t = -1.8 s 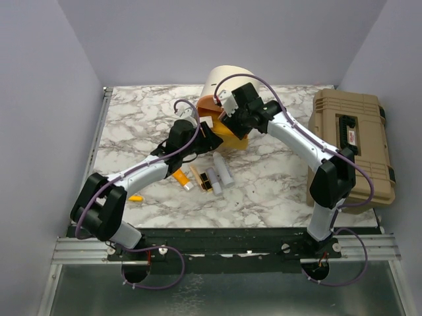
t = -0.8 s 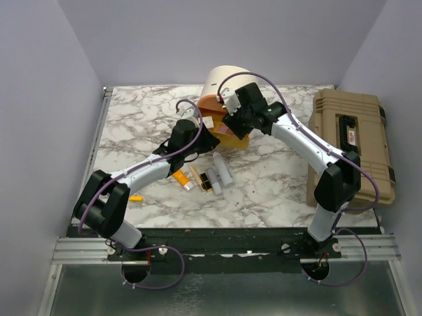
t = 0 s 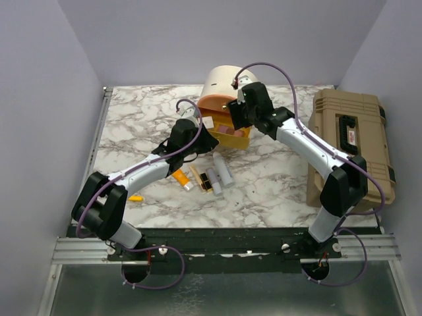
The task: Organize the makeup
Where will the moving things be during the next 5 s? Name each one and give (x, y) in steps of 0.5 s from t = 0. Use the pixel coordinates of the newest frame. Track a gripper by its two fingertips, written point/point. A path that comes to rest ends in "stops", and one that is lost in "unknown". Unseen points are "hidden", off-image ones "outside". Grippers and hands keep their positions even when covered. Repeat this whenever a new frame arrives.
black and gold lipstick: (206, 182) (206, 182) (206, 182) (206, 182) (206, 182) (206, 182) (206, 182) (206, 182) (206, 182) (204, 179) (213, 151)
robot's left gripper: (216, 142)/(218, 141) (215, 142)/(223, 141) (220, 141)/(222, 140) (216, 144)/(222, 143) (210, 137)/(222, 135) (169, 141)/(182, 134) (167, 147)/(180, 139) (165, 147)/(178, 138) (165, 149)/(177, 140) stops
robot's right gripper: (234, 120)/(248, 114) (233, 116)/(247, 113) (230, 117)/(244, 115) (227, 118)/(241, 115) (226, 117)/(238, 112) (209, 171)/(216, 166) (204, 186)/(210, 182) (206, 187)/(212, 183) (207, 188)/(213, 184) (208, 186)/(212, 183) (205, 171)/(208, 168)

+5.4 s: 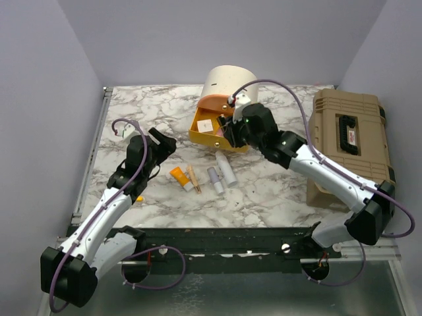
yellow drawer: (222, 132) (222, 132) (222, 132) (222, 132) (222, 132) (222, 132) (222, 132) (222, 132) (222, 132) (226, 126) (229, 121)
black and gold lipstick: (222, 123) (231, 123) (231, 125) hidden hidden hidden hidden (239, 123) (239, 123) (241, 119) (243, 115)
robot's left gripper: (162, 149)/(174, 139) (164, 148)/(176, 139) (168, 149)/(181, 141) (170, 150)/(182, 142) (173, 148)/(185, 141) (176, 148)/(188, 141) (203, 151)/(213, 148) (215, 143)/(223, 141) (219, 146)/(223, 144) (223, 139)/(227, 138) (225, 127)/(229, 126)
robot's right gripper: (226, 133)/(230, 131) (237, 131)/(241, 130) (237, 134)/(242, 132) (235, 132)/(243, 128) (226, 142)/(232, 138) (212, 155)/(220, 152) (235, 92)/(249, 90) (237, 84)/(248, 85) (233, 88)/(243, 89) stops

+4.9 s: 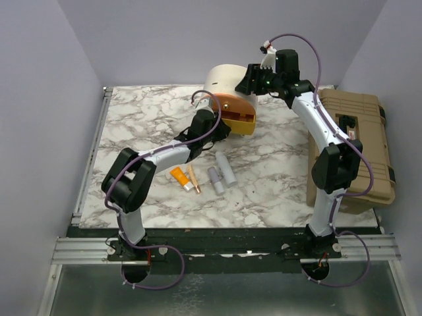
gray-green drawer: hidden (231, 129) (229, 130) (228, 130) (228, 130) (228, 130) (226, 132) (224, 136) (222, 142) stops
white bottle: (226, 169) (226, 169) (226, 169) (226, 169) (226, 169) (226, 169) (226, 169) (224, 171) (220, 176) (213, 181) (213, 181)
small lavender bottle: (216, 181) (216, 181) (216, 181) (216, 181) (216, 181) (216, 181) (216, 181) (215, 182) (211, 185) (204, 190) (204, 190)
robot's left gripper: (226, 129)/(229, 129) (225, 121)/(230, 120) (219, 125)/(229, 123) (219, 129)/(228, 129) (220, 133)/(225, 132) (223, 130)/(225, 130) (222, 136)/(224, 136) (218, 146)/(220, 146) (213, 157)/(216, 156) (211, 161)/(213, 161) (208, 164)/(212, 164)

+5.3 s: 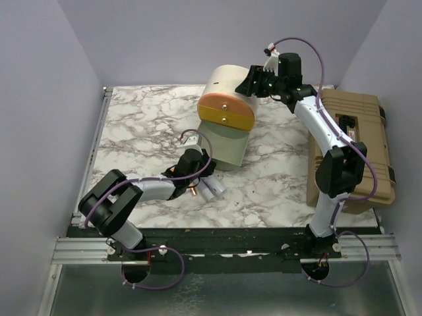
robot's left gripper: (211, 163)/(214, 162) (213, 163)/(216, 162) (212, 158)/(215, 158) (211, 158)/(214, 158) (211, 159)/(214, 159) (211, 160)/(214, 160) (210, 162)/(213, 162) (213, 161)/(216, 161) (216, 160)/(219, 160) (220, 154)/(222, 154) (219, 154)/(222, 153)
robot's right gripper: (235, 91)/(246, 91) (235, 91)/(246, 91) (233, 90)/(248, 91) (252, 105)/(266, 108) (248, 140)/(257, 146) (244, 145)/(247, 147) (244, 146)/(244, 146) (245, 143)/(245, 143) (245, 141)/(248, 142) (245, 134)/(254, 137) (255, 98)/(271, 104)

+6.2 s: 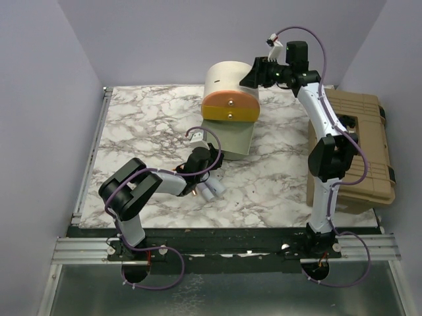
cream cylindrical makeup organizer: (231, 93) (231, 93) (230, 93) (228, 95) (226, 95) (225, 96) (224, 101) (223, 105) (224, 103) (225, 100) (226, 100)
yellow drawer: (230, 114) (230, 114) (230, 114) (227, 116) (226, 117) (224, 117) (221, 120) (217, 125) (216, 123) (217, 120) (218, 119)
gray-green drawer: (228, 139) (228, 139) (227, 139) (224, 141) (223, 142) (222, 142) (218, 144) (208, 150) stops
robot's left gripper: (219, 154)/(222, 154) (219, 154)/(222, 154) (219, 154)/(222, 153) (214, 154)/(217, 153) (218, 158)/(221, 157) (218, 158)/(221, 157) (208, 151)/(211, 150) (196, 161)/(199, 160) (192, 167)/(196, 166) (192, 166)/(195, 165) (189, 163)/(192, 162)
robot's right gripper: (239, 84)/(249, 83) (236, 85)/(246, 83) (235, 88)/(245, 84) (232, 89)/(243, 88) (229, 87)/(240, 87) (229, 87)/(240, 88) (227, 89)/(238, 91) (227, 103)/(238, 106) (234, 102)/(246, 106) (247, 118)/(254, 121) (227, 113)/(232, 115)

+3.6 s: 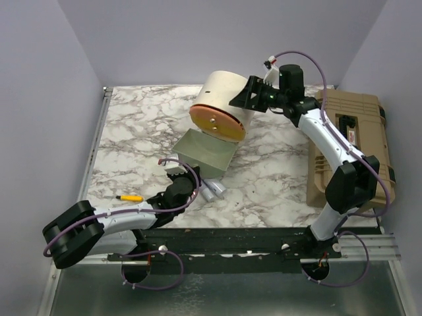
cream cylindrical makeup organizer: (222, 106) (224, 102) (225, 100) (226, 100) (226, 99) (227, 98) (227, 97) stops
yellow drawer: (216, 127) (216, 121) (217, 119) (218, 119) (219, 119) (220, 118) (221, 118) (222, 117) stops
gray-green drawer: (204, 153) (204, 152) (205, 151) (206, 150) (208, 149) (210, 149) (211, 148) (213, 147) (214, 146) stops
robot's left gripper: (194, 167)/(197, 166) (193, 167)/(196, 166) (191, 164)/(194, 164) (189, 163)/(192, 163) (188, 162)/(191, 162) (191, 166)/(194, 166) (192, 167)/(195, 167) (198, 167)/(201, 167) (205, 163)/(208, 163) (210, 162)/(213, 162) (211, 168)/(214, 168)
robot's right gripper: (231, 103)/(243, 106) (238, 106)/(251, 111) (236, 117)/(242, 119) (229, 108)/(234, 110) (231, 133)/(242, 137) (226, 151)/(234, 160) (226, 162)/(228, 165) (231, 161)/(231, 161) (235, 148)/(235, 148) (239, 144)/(239, 144) (241, 152)/(241, 152)

